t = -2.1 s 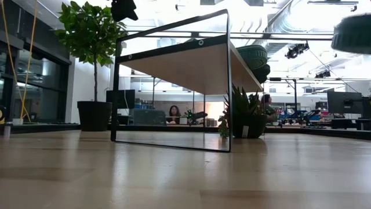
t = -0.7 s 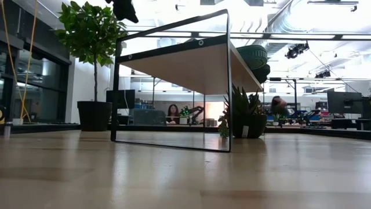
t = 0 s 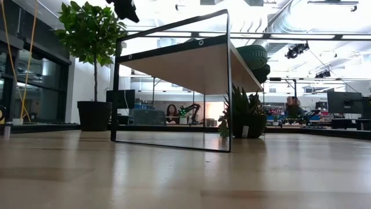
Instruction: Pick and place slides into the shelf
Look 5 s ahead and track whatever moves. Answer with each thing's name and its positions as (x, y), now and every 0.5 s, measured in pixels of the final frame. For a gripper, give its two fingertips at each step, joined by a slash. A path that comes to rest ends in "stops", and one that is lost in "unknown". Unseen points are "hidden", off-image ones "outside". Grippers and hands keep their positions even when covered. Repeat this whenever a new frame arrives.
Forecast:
green slide sandal: hidden hidden (214, 3) (215, 6) (202, 8) (194, 11) (194, 19) (195, 24) (193, 26) (192, 28) (191, 30)
robot's right gripper: outside outside outside outside outside outside outside (186, 7)/(186, 7) (185, 12)/(185, 12) (177, 13)/(180, 19) (177, 5)/(182, 15)

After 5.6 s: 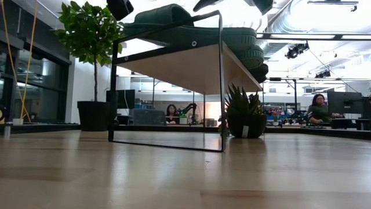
robot's left gripper: (129, 3)/outside outside outside (139, 27)/(132, 19) (147, 23)/(141, 16) (159, 21)/(156, 17) (162, 29)/(159, 27) (155, 38)/(150, 36) (157, 38)/(152, 36) (157, 38)/(152, 36) (154, 42)/(148, 39)
robot's right gripper: outside/(197, 11) outside/(208, 4) outside/(250, 7) outside/(250, 6) outside/(250, 8) outside/(250, 8) outside/(250, 8) outside/(249, 7) (241, 2)/(249, 10) stops

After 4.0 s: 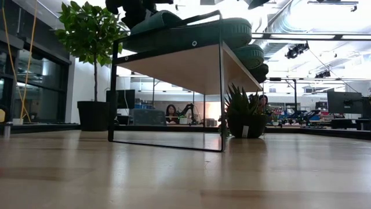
green slide sandal: (187, 33) (186, 33) (186, 32) (187, 31) (187, 31) (186, 32) (186, 33) (185, 34) (185, 34) (182, 36) (180, 37)
robot's left gripper: (157, 38)/(152, 36) (157, 38)/(152, 36) (154, 42)/(148, 39) (154, 43)/(148, 40) (149, 43)/(143, 40) (145, 40)/(138, 38) (146, 40)/(139, 37) (148, 39)/(140, 37) (146, 41)/(139, 37) (138, 43)/(132, 36) (138, 42)/(132, 36)

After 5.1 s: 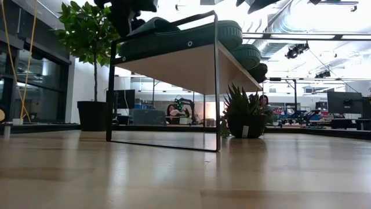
robot's left gripper: (137, 41)/(132, 35) (150, 7)/outside (149, 3)/(148, 2) (145, 23)/(145, 23) (137, 39)/(137, 39) (136, 42)/(136, 42) (138, 37)/(138, 37) outside outside outside outside
robot's right gripper: (240, 8)/(248, 15) outside/(255, 5) outside (257, 4)/(264, 9) (257, 9)/(265, 13) (257, 9)/(265, 13) (257, 5)/(264, 9) outside outside outside outside

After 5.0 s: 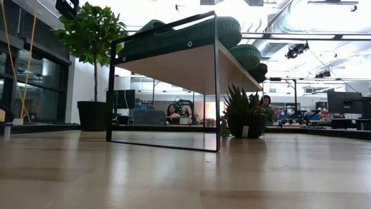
robot's left gripper: outside outside outside outside outside outside (79, 3)/(79, 3) (80, 6)/(80, 6) (83, 21)/(83, 21) (91, 22)/(91, 22) (89, 21)/(89, 21)
robot's right gripper: outside outside outside outside (274, 14)/(274, 14) (272, 30)/(272, 30) (272, 53)/(272, 53) (274, 55)/(274, 55) (277, 70)/(277, 70) (279, 78)/(279, 78) (283, 90)/(283, 90)

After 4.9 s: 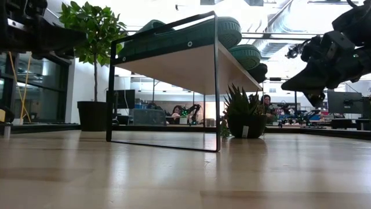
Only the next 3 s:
robot's right gripper: (282, 87)/(282, 87) (285, 95)/(285, 95) stops

